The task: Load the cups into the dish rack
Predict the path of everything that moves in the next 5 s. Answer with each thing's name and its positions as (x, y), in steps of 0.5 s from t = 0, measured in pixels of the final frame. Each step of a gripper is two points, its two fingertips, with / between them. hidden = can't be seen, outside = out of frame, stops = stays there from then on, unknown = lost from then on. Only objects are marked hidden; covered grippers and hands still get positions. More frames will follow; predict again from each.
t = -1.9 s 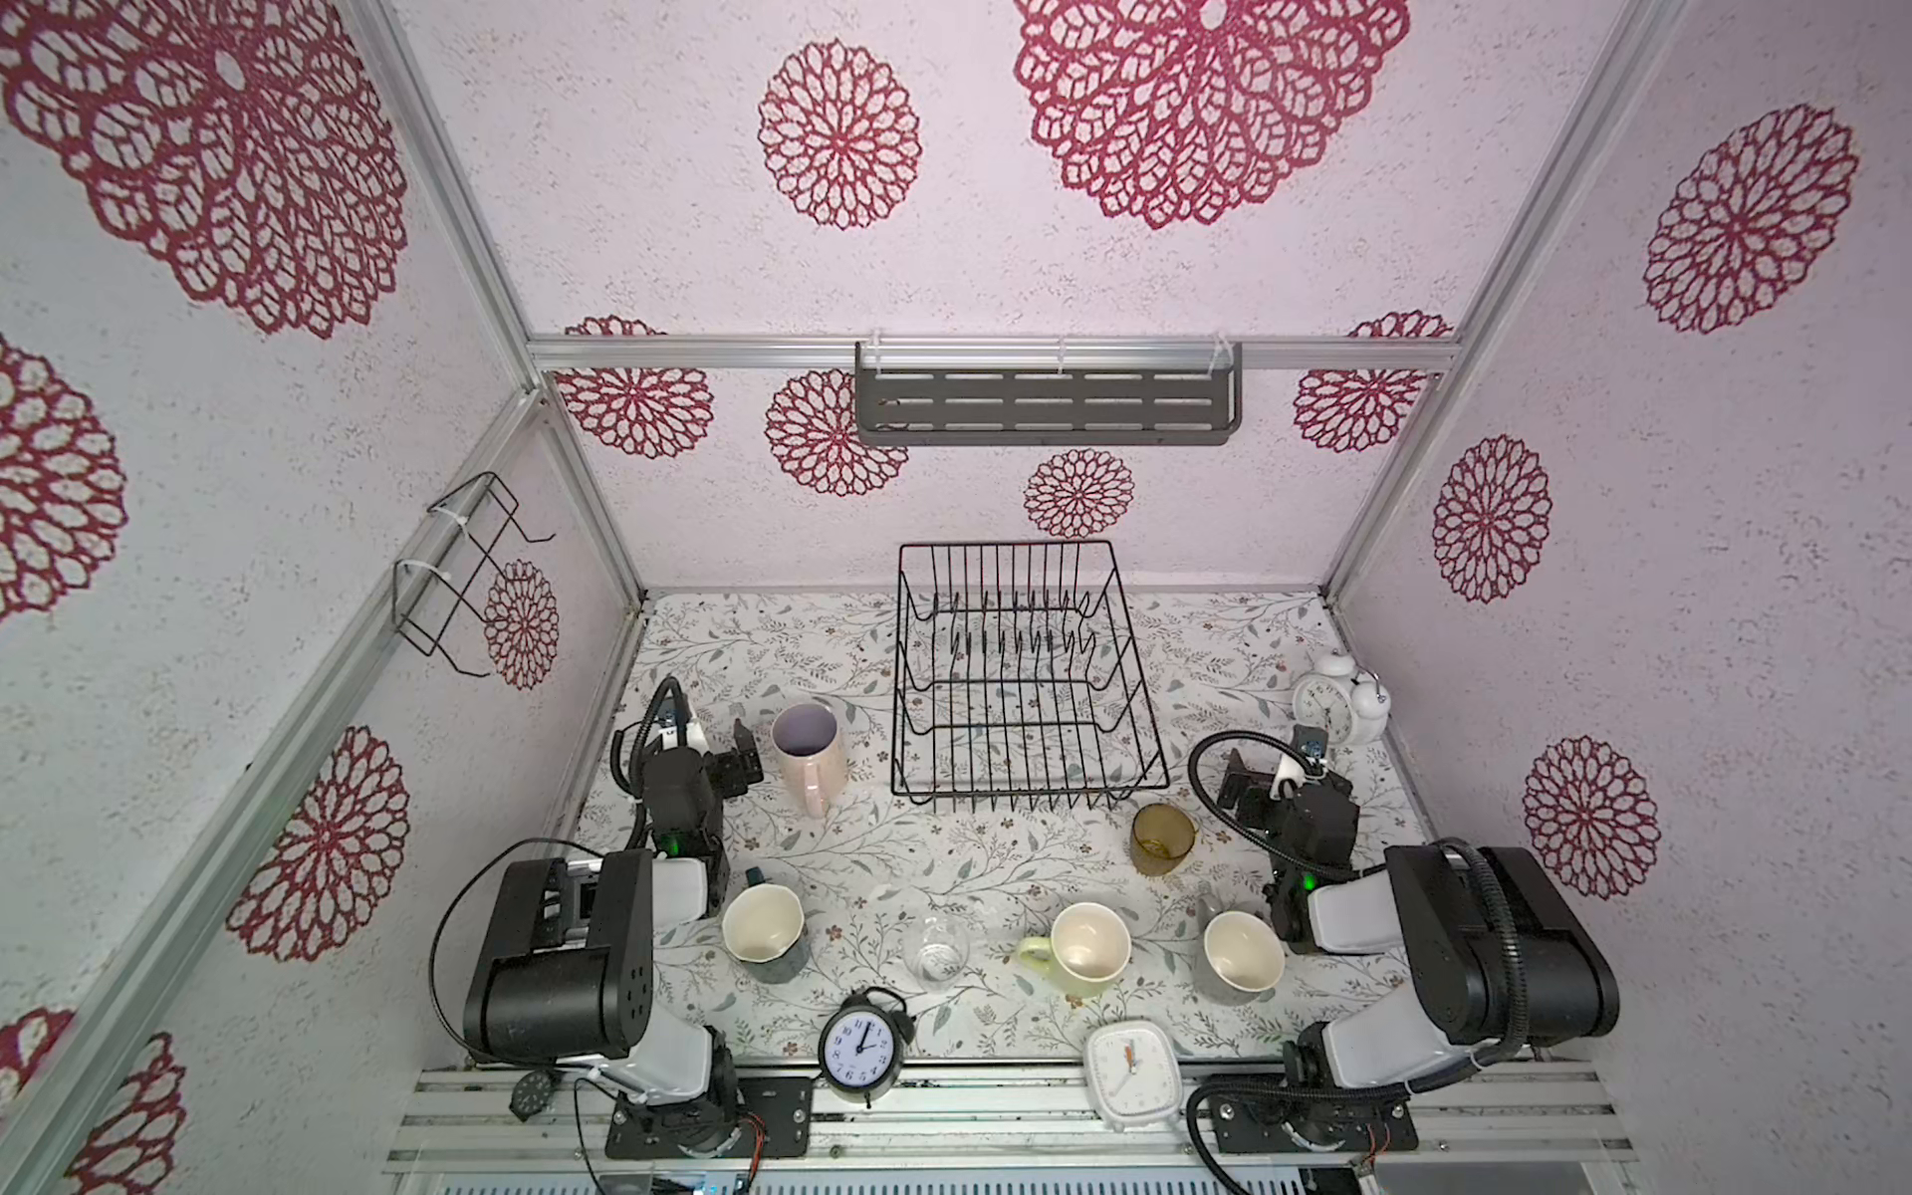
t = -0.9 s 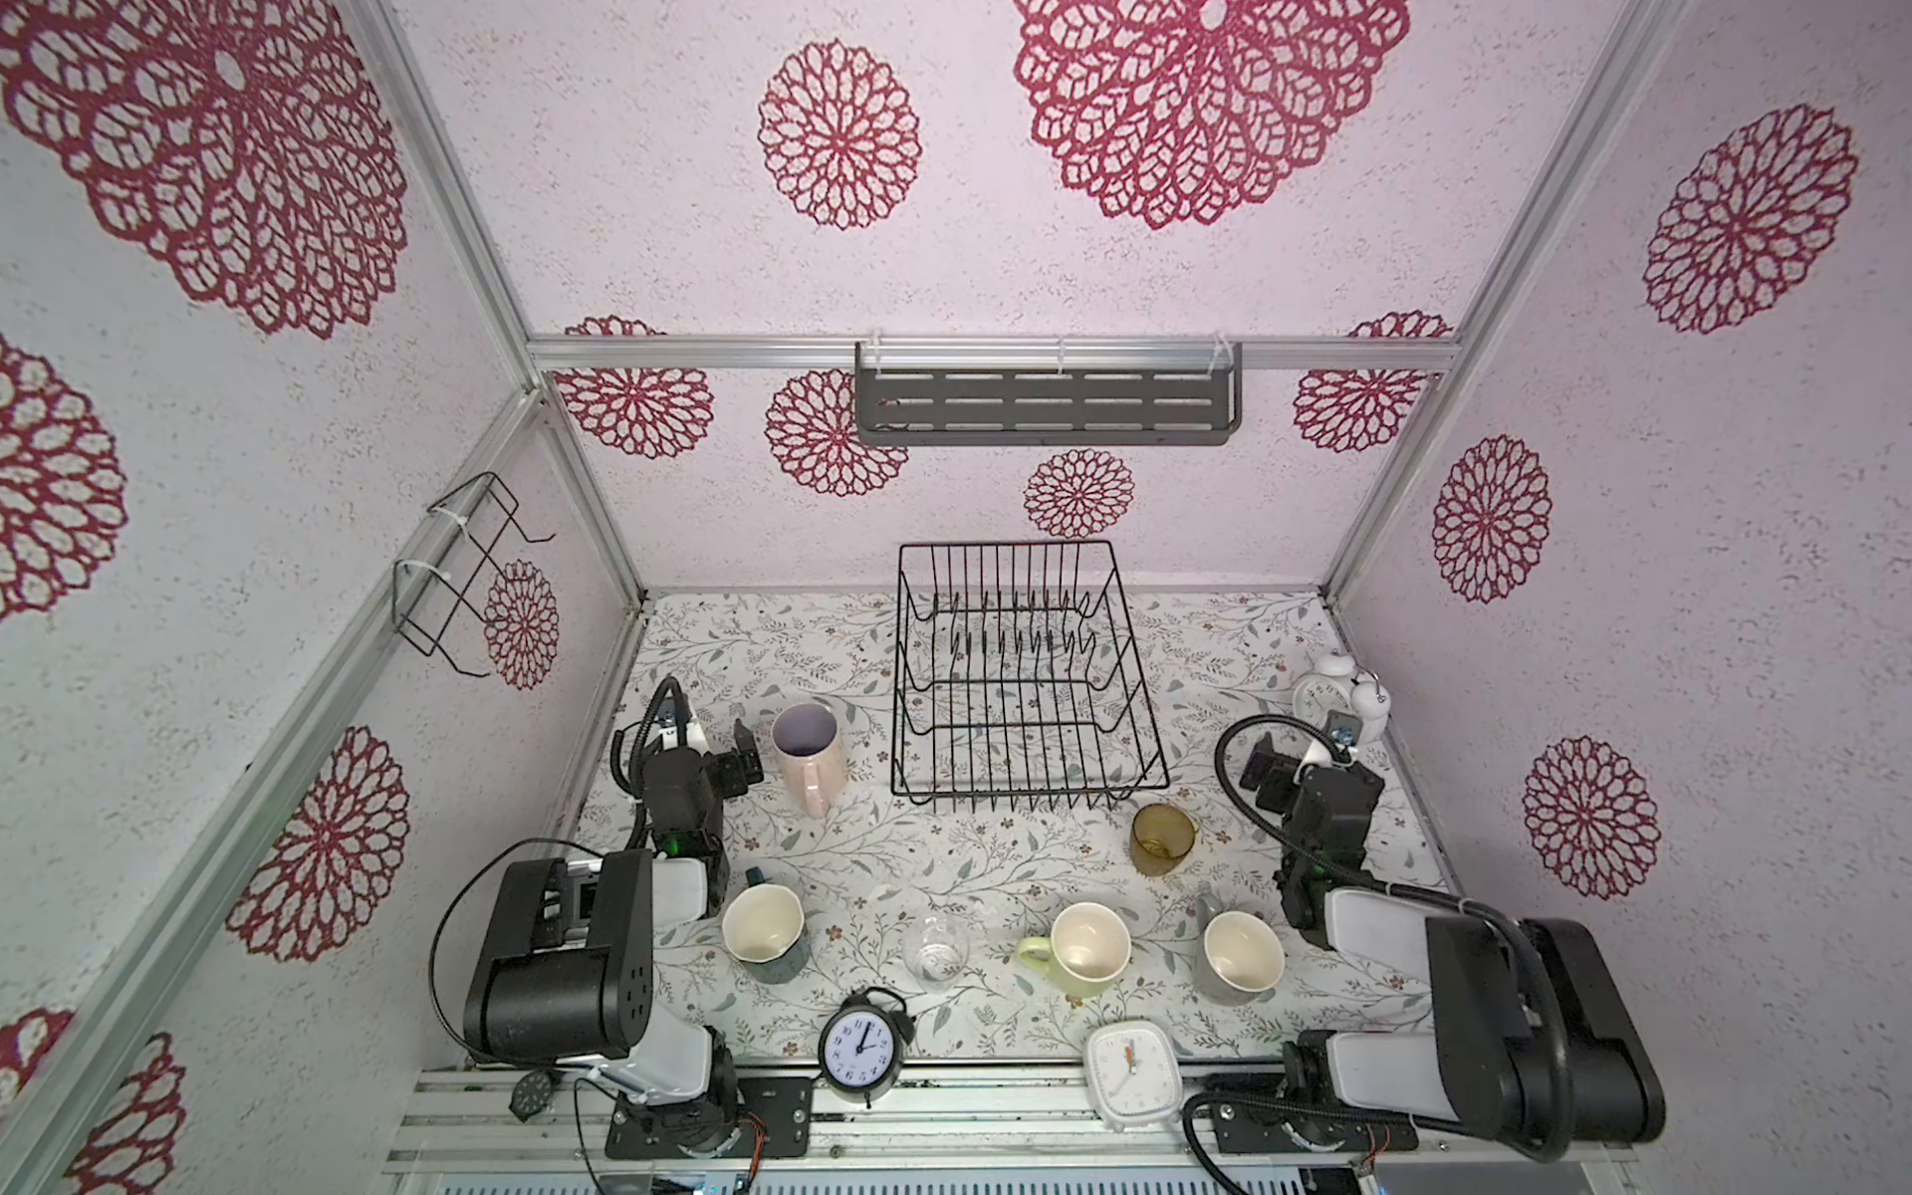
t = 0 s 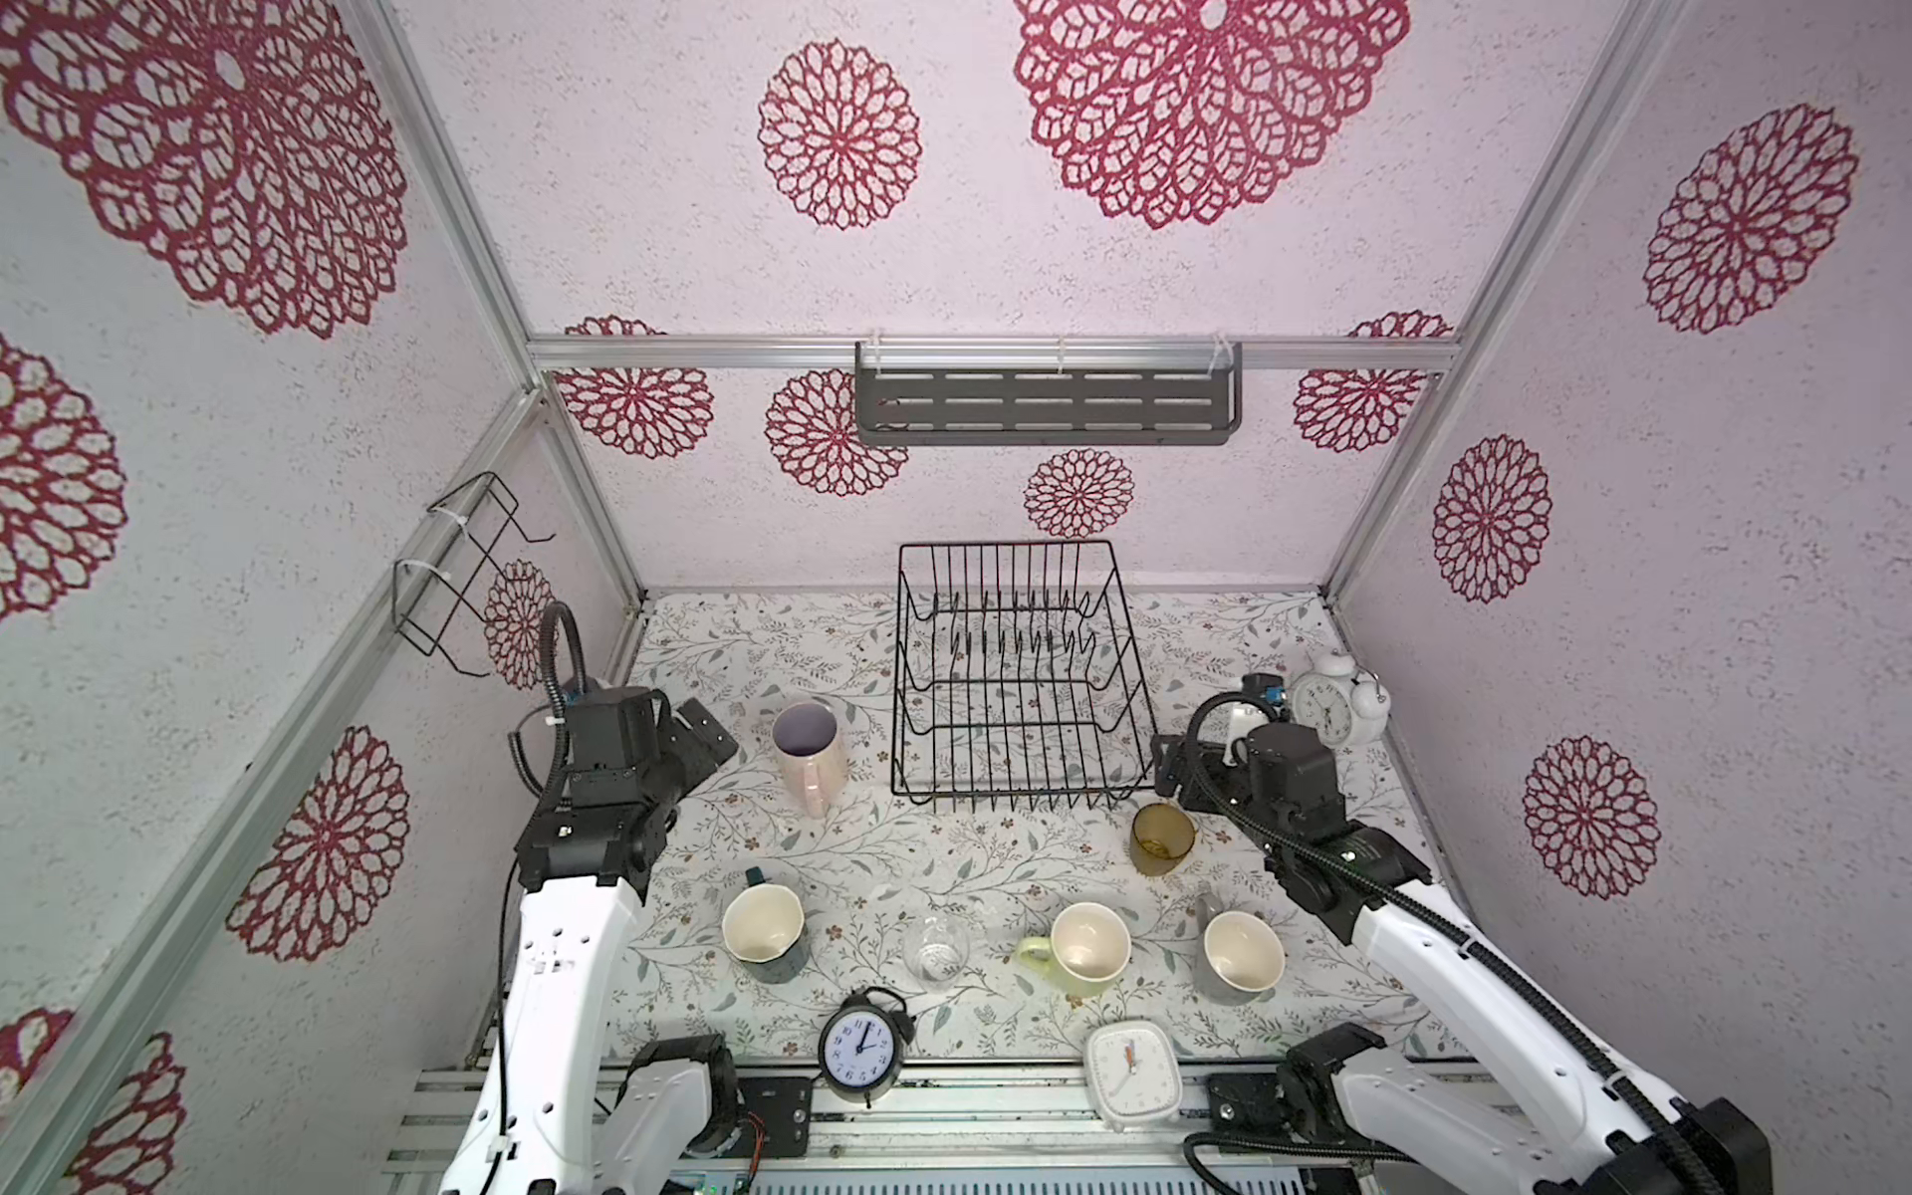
pink mug: (810, 759) (810, 759) (810, 759) (810, 759) (810, 753) (881, 690) (1011, 687) (1036, 666) (1031, 656) (1026, 650) (1017, 648)
robot's left gripper: (646, 776)/(712, 720) (732, 778)/(795, 738) (745, 762)/(798, 737) (775, 763)/(787, 758) (774, 757)/(782, 754) (853, 703)/(858, 699) (982, 696)/(985, 693) (1011, 683)/(1014, 679) (1005, 675)/(1008, 671) stops
robot's right gripper: (1156, 736)/(1217, 743) (1133, 727)/(1195, 726) (1133, 727)/(1196, 725) (1130, 729)/(1191, 727) (1108, 737)/(1160, 734) (1044, 756)/(1060, 735) (1032, 804)/(1014, 767) (1043, 776)/(1020, 746) (1040, 743)/(1024, 727) (1021, 734)/(1006, 723) (1010, 737)/(1003, 733)

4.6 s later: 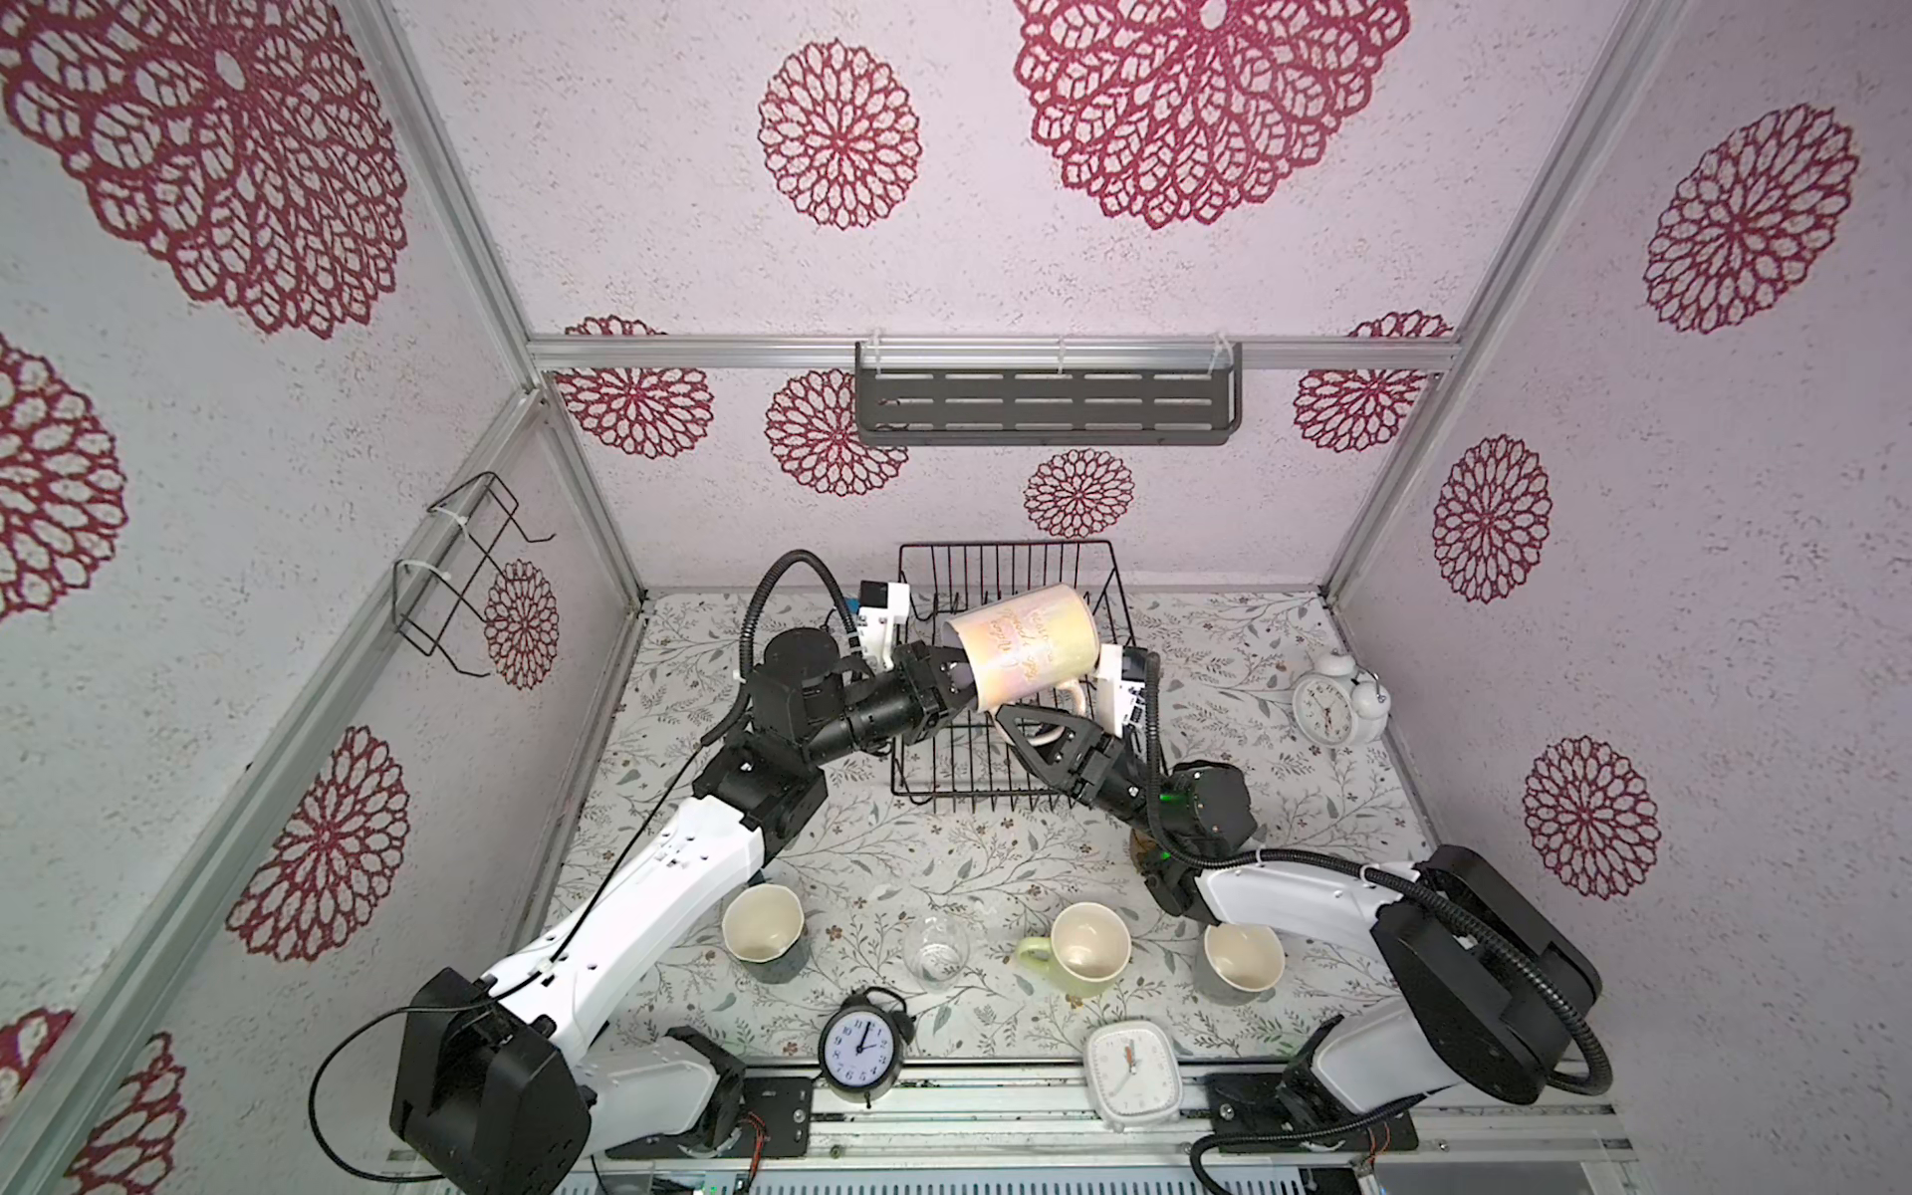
pink mug: (1025, 648) (1016, 648) (1013, 648) (1013, 651) (1009, 657) (1025, 676) (1033, 684) (1036, 698) (1001, 712) (962, 729) (948, 735)
robot's left gripper: (1000, 667)/(1003, 663) (995, 669)/(1003, 658) (974, 677)/(991, 655) (889, 715)/(928, 675) (775, 787)/(840, 741) (771, 811)/(838, 768) (790, 794)/(854, 752) (809, 774)/(871, 734) (811, 775)/(872, 734) (821, 777)/(881, 737) (834, 757)/(893, 722)
robot's right gripper: (1018, 734)/(1005, 725) (1009, 737)/(1002, 733) (1005, 734)/(999, 731) (1005, 711)/(1005, 710) (1013, 684)/(1022, 682) (1042, 672)/(1054, 671) (1043, 673)/(1054, 671) (1038, 673)/(1058, 667) (1009, 665)/(1047, 654) (979, 686)/(1037, 670) (962, 689)/(1019, 707)

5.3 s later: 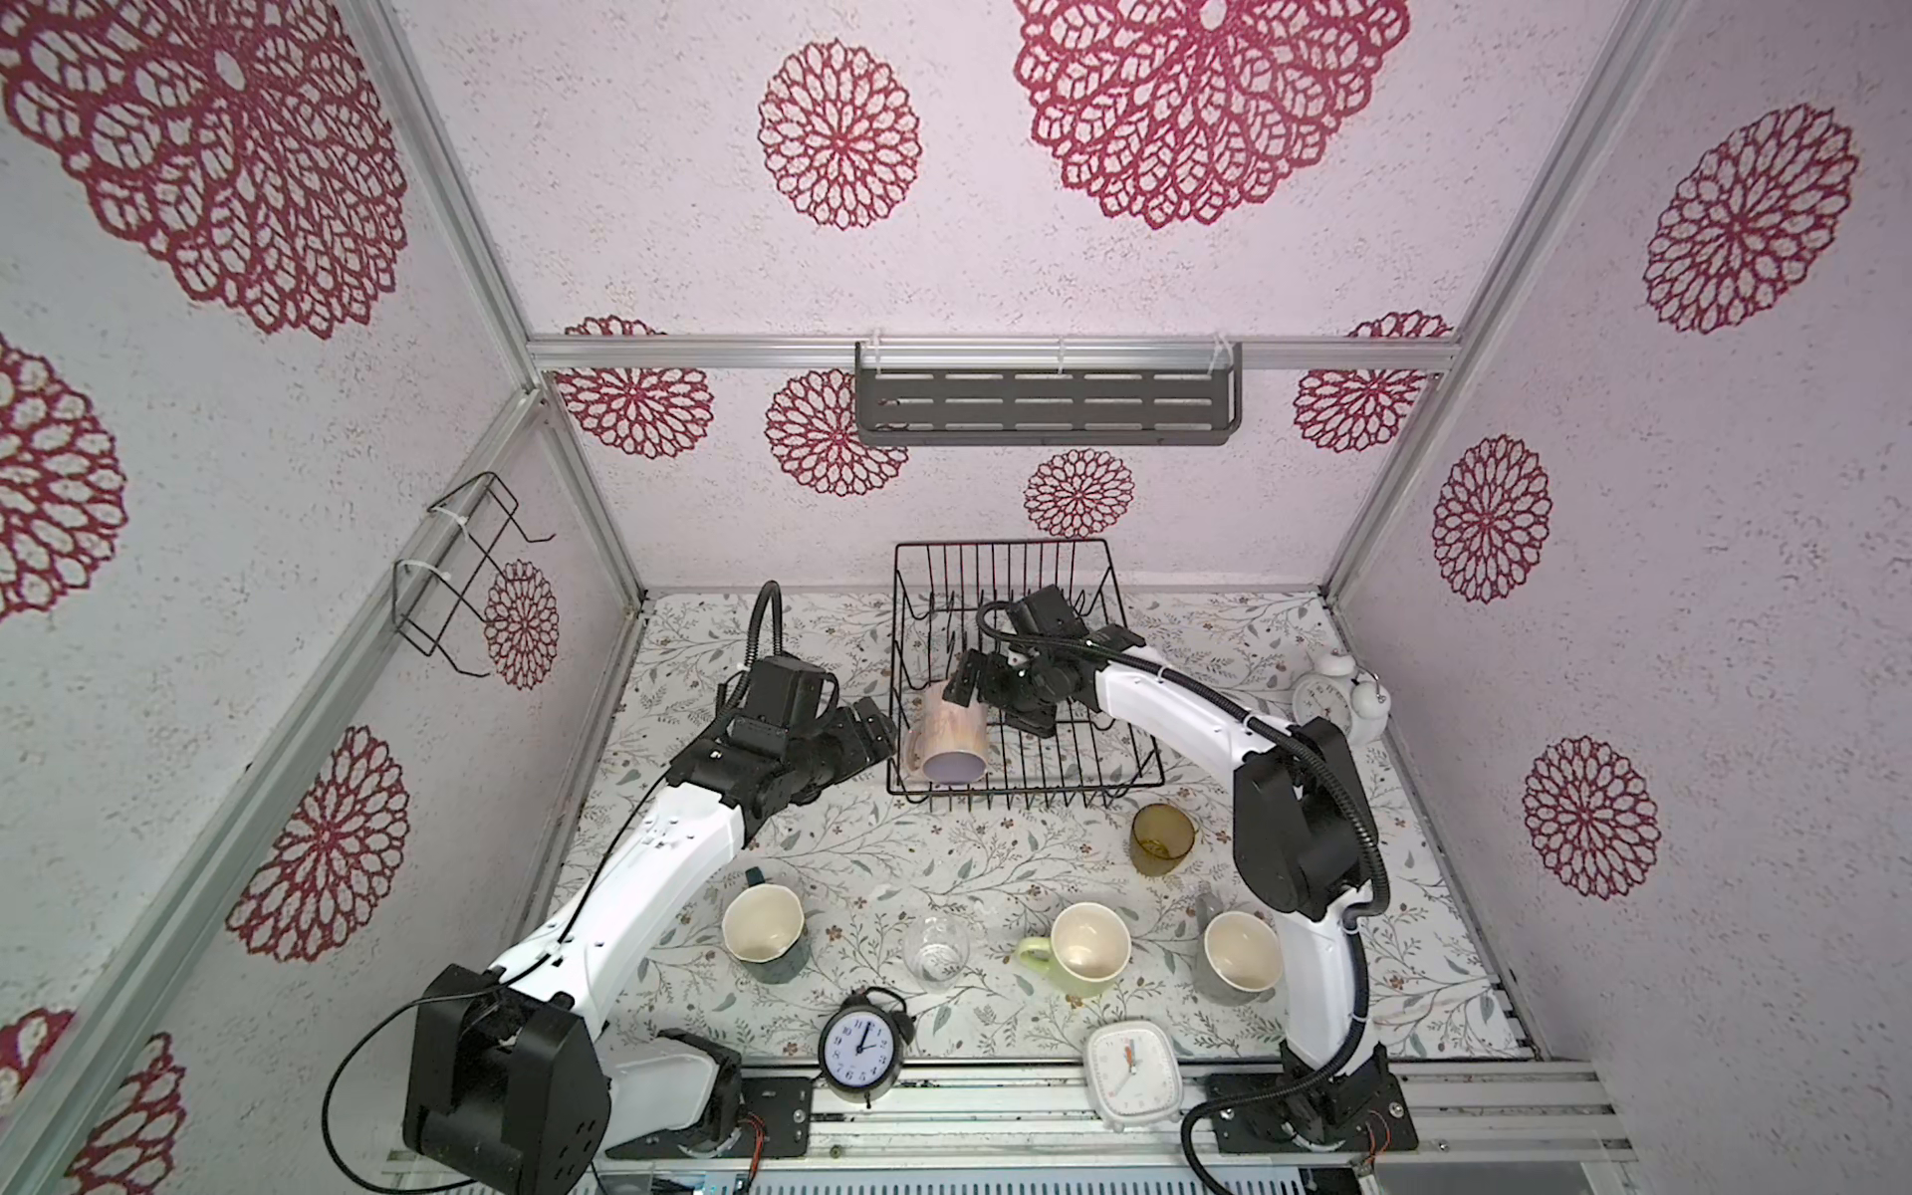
pink mug: (947, 735) (951, 736) (955, 738) (966, 738) (969, 705) (971, 663) (955, 660) (947, 661) (951, 670) stops
robot's left gripper: (836, 763)/(896, 729) (836, 766)/(895, 733) (832, 765)/(892, 731) (828, 760)/(889, 726) (836, 719)/(896, 684) (840, 717)/(899, 682) (835, 727)/(893, 689) (834, 727)/(892, 688) (833, 731)/(892, 690) (831, 734)/(890, 693) (812, 763)/(874, 721)
robot's right gripper: (943, 691)/(998, 712) (929, 710)/(986, 720) (922, 719)/(972, 728) (929, 720)/(979, 726) (945, 699)/(994, 686) (941, 665)/(982, 634) (933, 662)/(970, 629) (926, 668)/(960, 631) (927, 670)/(962, 626) (934, 671)/(966, 629) (946, 667)/(984, 622)

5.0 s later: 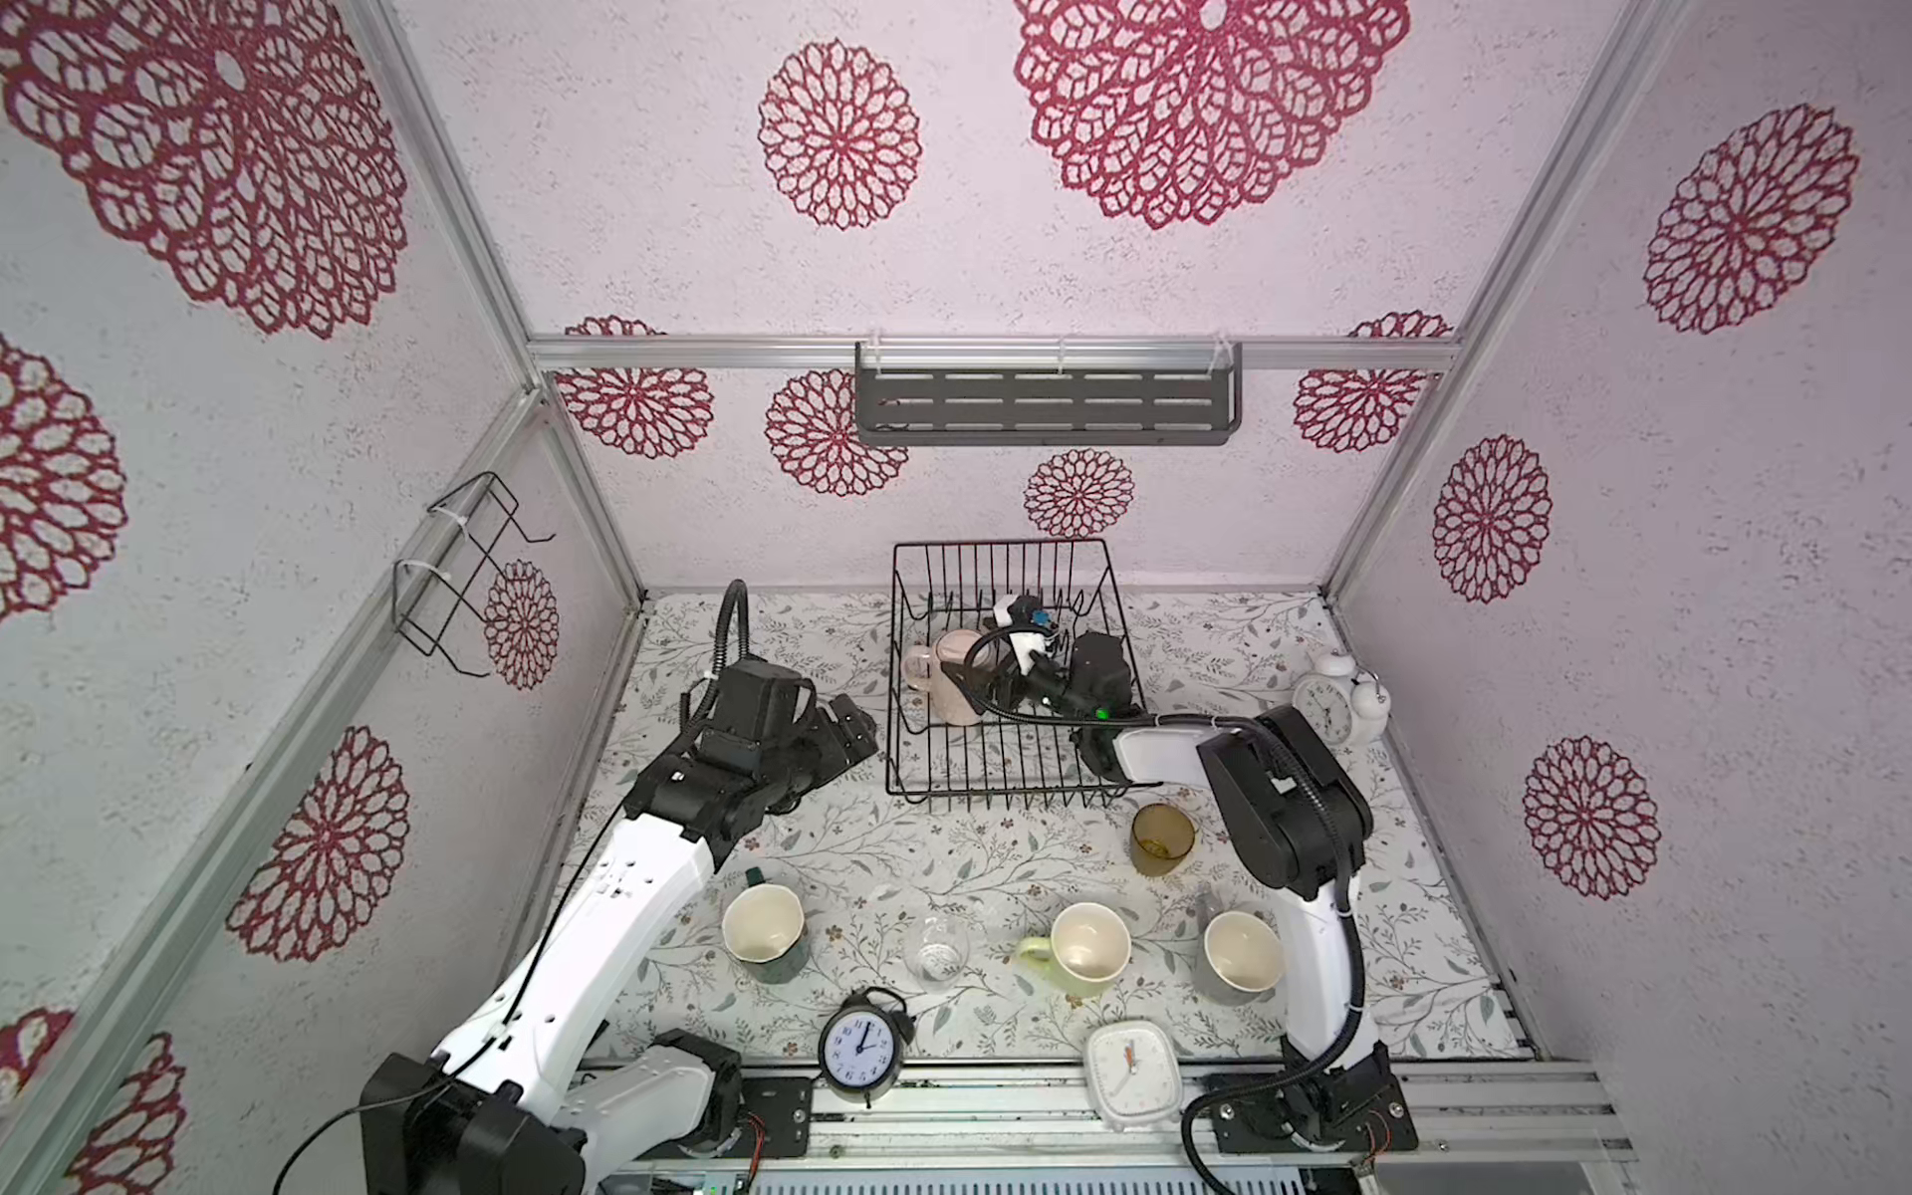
dark teal mug: (765, 929) (765, 929) (765, 929) (768, 928) (791, 894) (862, 803) (944, 722) (1013, 656) (1026, 653) (1033, 661) (1028, 670)
robot's left gripper: (809, 765)/(871, 723) (746, 853)/(812, 809) (762, 922)/(824, 886) (802, 912)/(824, 901) (816, 894)/(822, 891) (893, 757)/(898, 754) (973, 667)/(976, 665) (1003, 646)/(1004, 644) stops
robot's right gripper: (947, 665)/(985, 620) (1004, 630)/(1058, 598) (1068, 634)/(1130, 629) (1068, 675)/(1117, 678) (1065, 675)/(1111, 677) (1024, 705)/(1068, 704) (1040, 686)/(1062, 691) (1048, 655)/(1043, 667) (1060, 646)/(1040, 649) (1050, 664)/(1034, 664) (1042, 669)/(1031, 671)

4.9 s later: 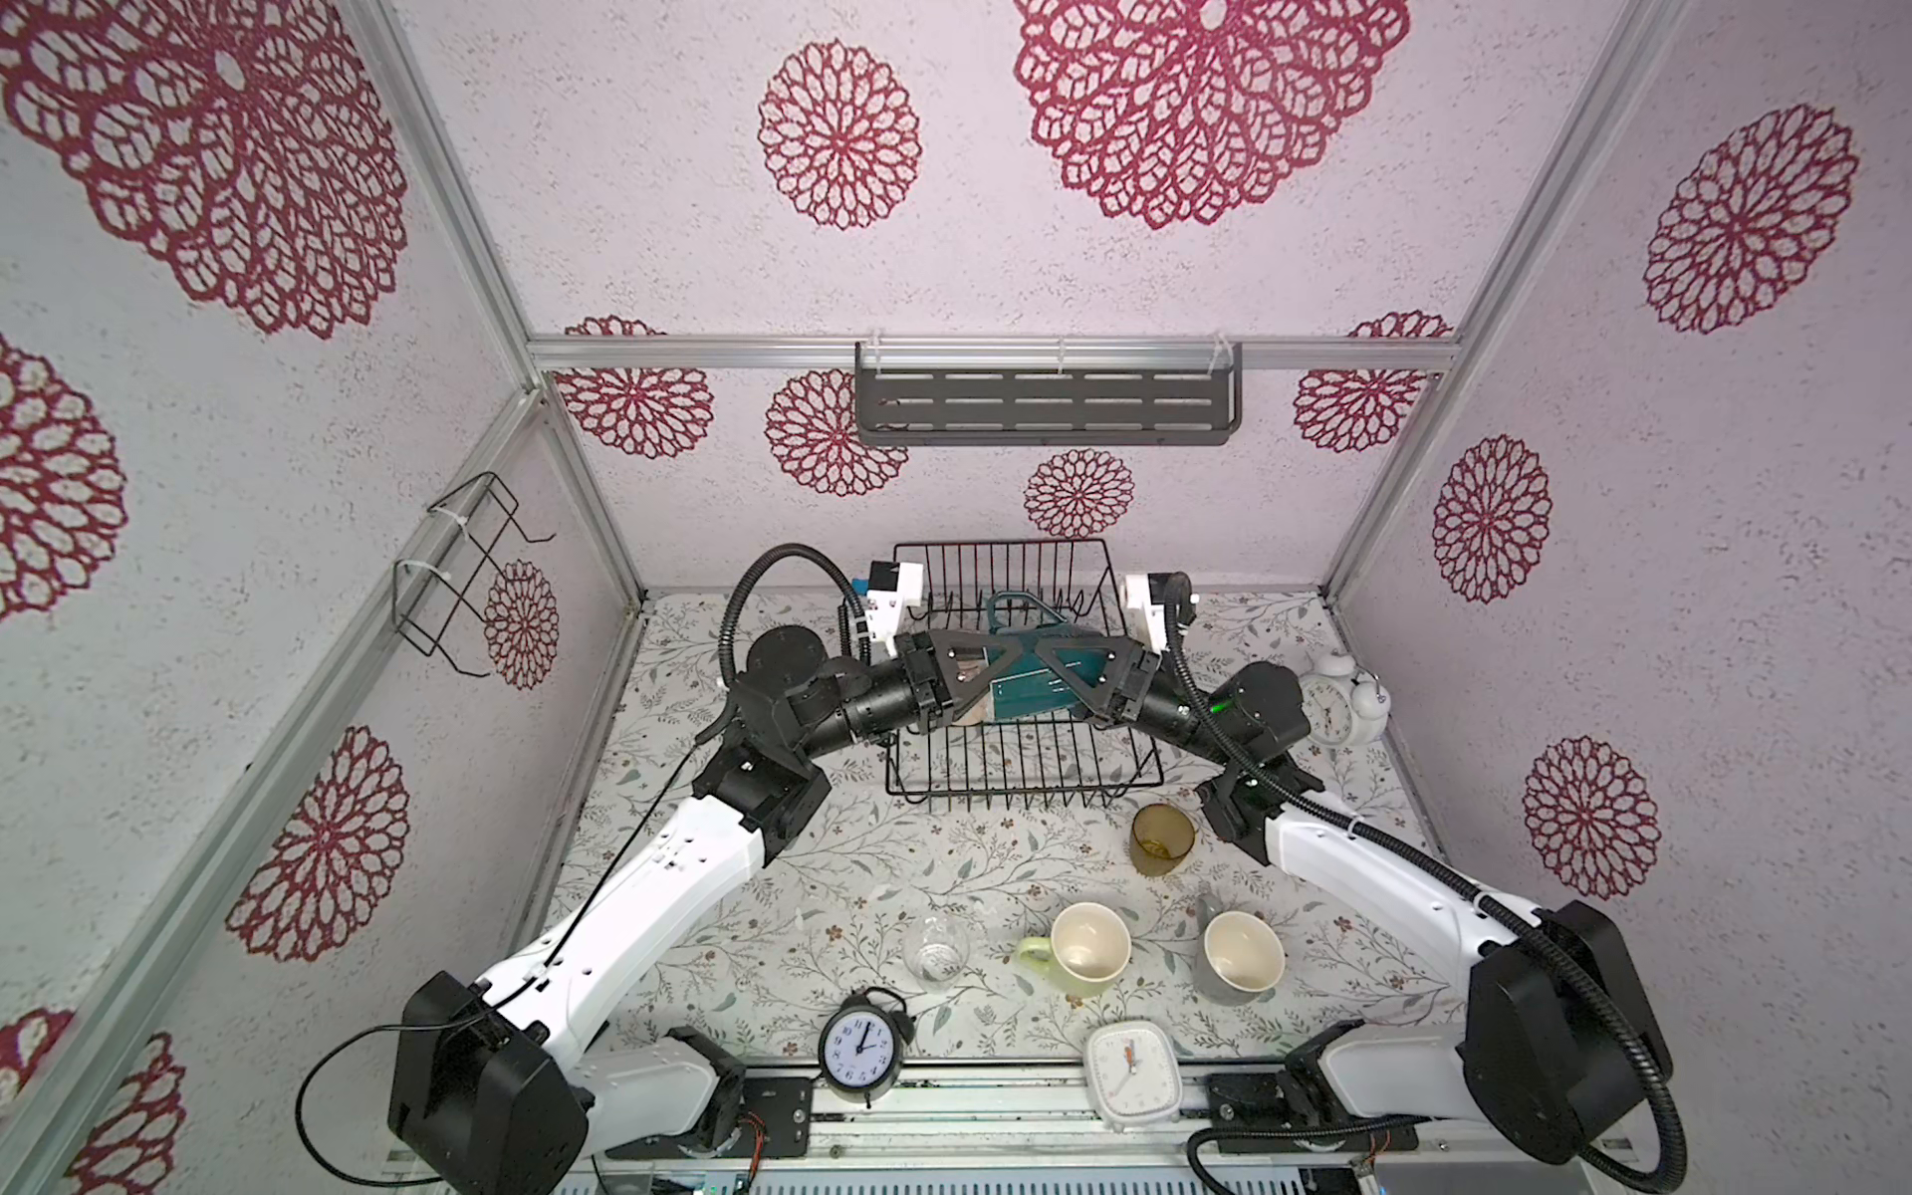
dark teal mug: (1031, 666) (1019, 687) (1032, 676) (1058, 676) (1090, 681) stops
robot's left gripper: (1014, 651)/(1017, 642) (970, 674)/(983, 649) (916, 704)/(941, 675) (791, 785)/(856, 739) (771, 822)/(841, 777) (769, 825)/(839, 780) (775, 824)/(843, 781) (819, 841)/(888, 810) (862, 875)/(943, 866) (873, 906)/(953, 907) (983, 892)/(1057, 920)
robot's right gripper: (1046, 668)/(1033, 669) (1025, 678)/(1036, 680) (1021, 656)/(1059, 658) (1035, 648)/(1086, 643) (1065, 654)/(1120, 653) (1065, 648)/(1119, 652) (1063, 649)/(1120, 656) (1080, 612)/(1143, 621) (1131, 632)/(1209, 635) (1154, 644)/(1228, 659) (1151, 708)/(1220, 722)

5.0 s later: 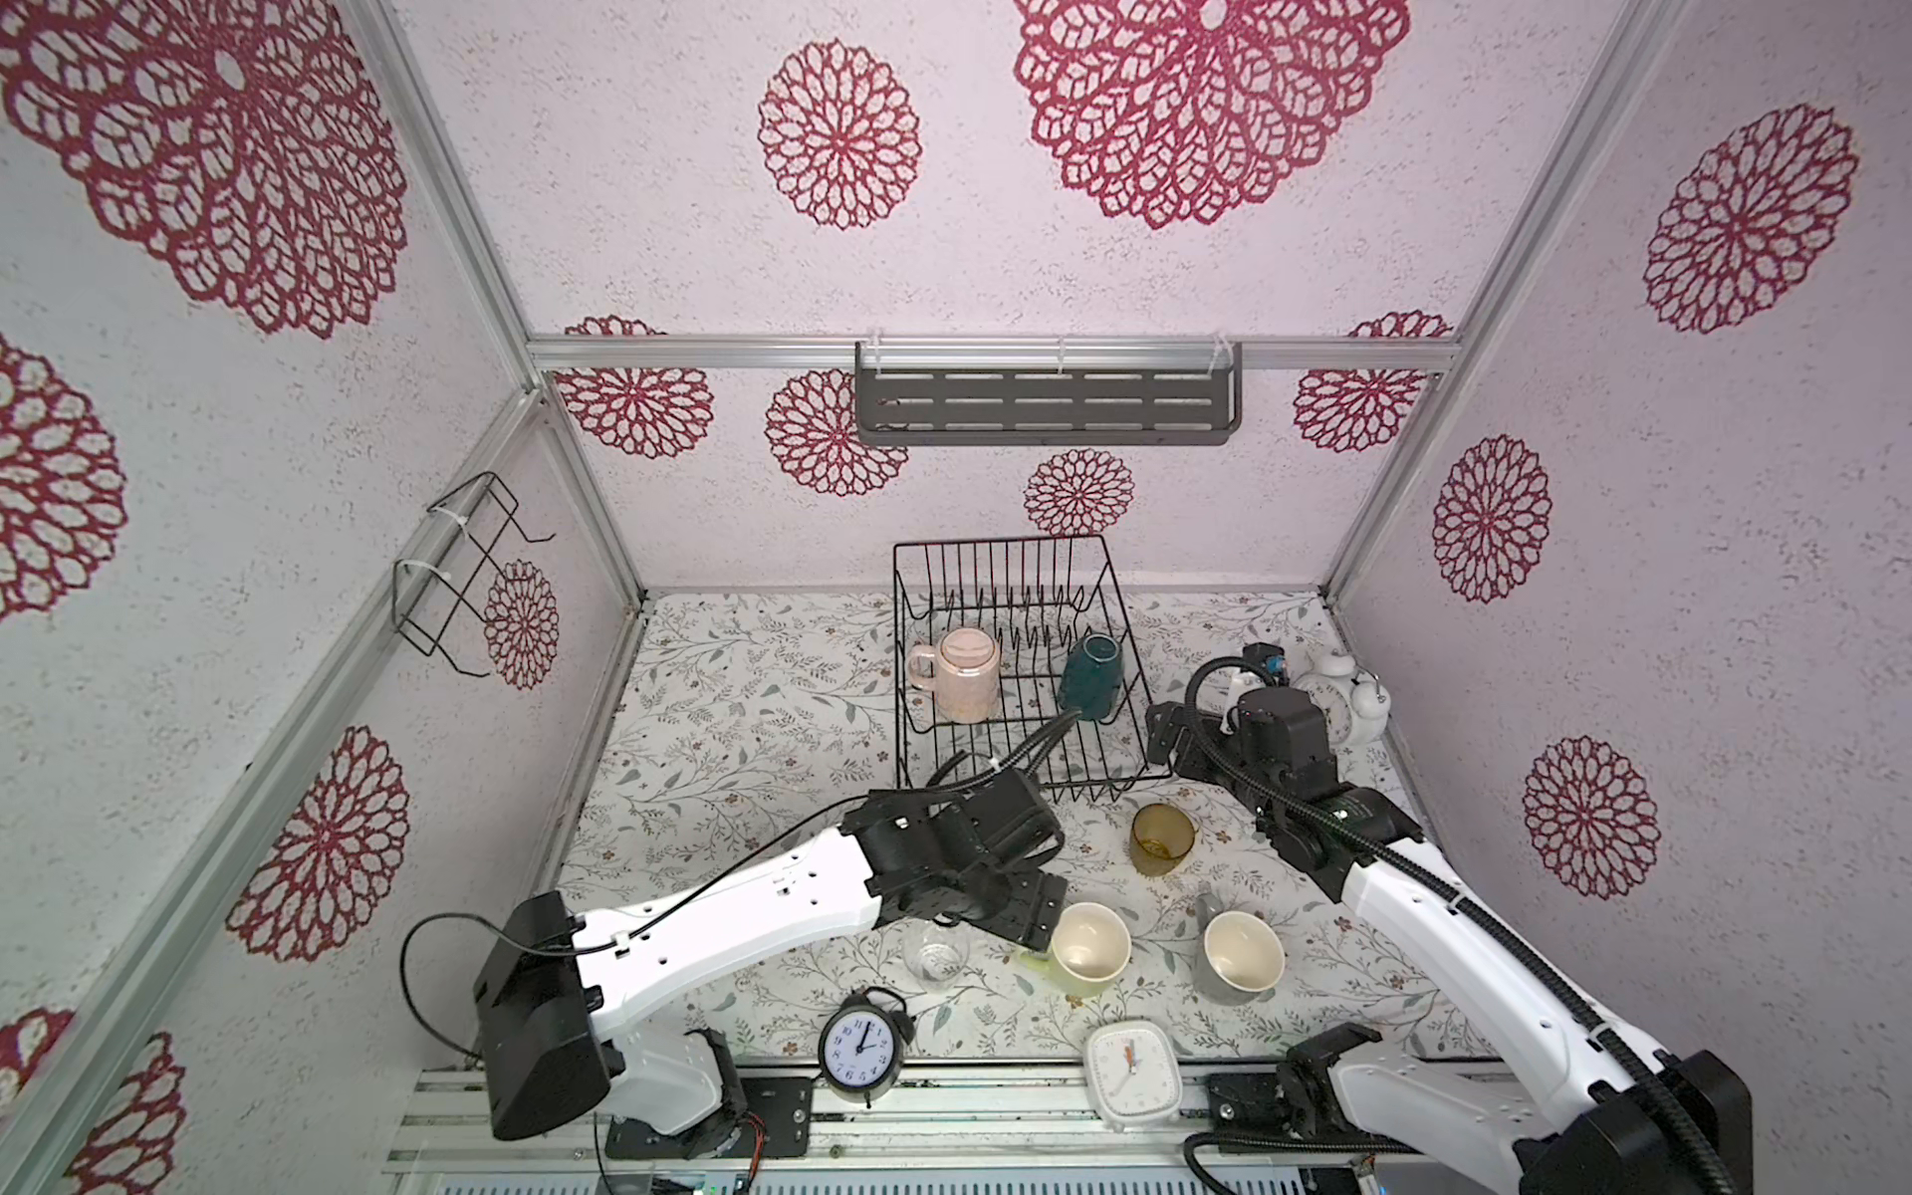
light green mug: (1081, 950) (1081, 950) (1081, 950) (1081, 950) (1075, 935) (1031, 866) (987, 795) (956, 796) (961, 820) stops
robot's left gripper: (983, 892)/(1057, 920) (1013, 910)/(1071, 954) (1037, 899)/(1092, 931) (1037, 900)/(1080, 925) (1050, 914)/(1058, 919) (998, 850)/(1006, 852) (955, 791)/(961, 790) (922, 789)/(927, 788) (917, 787)/(924, 792) (937, 790)/(943, 797) (938, 788)/(944, 795)
robot's right gripper: (1151, 708)/(1220, 722) (1164, 718)/(1232, 732) (1164, 719)/(1232, 733) (1169, 716)/(1237, 732) (1213, 724)/(1276, 751) (1144, 700)/(1198, 718) (1072, 751)/(1105, 755) (1051, 738)/(1076, 780) (1006, 746)/(1040, 805) (953, 782)/(986, 845) (954, 778)/(979, 840)

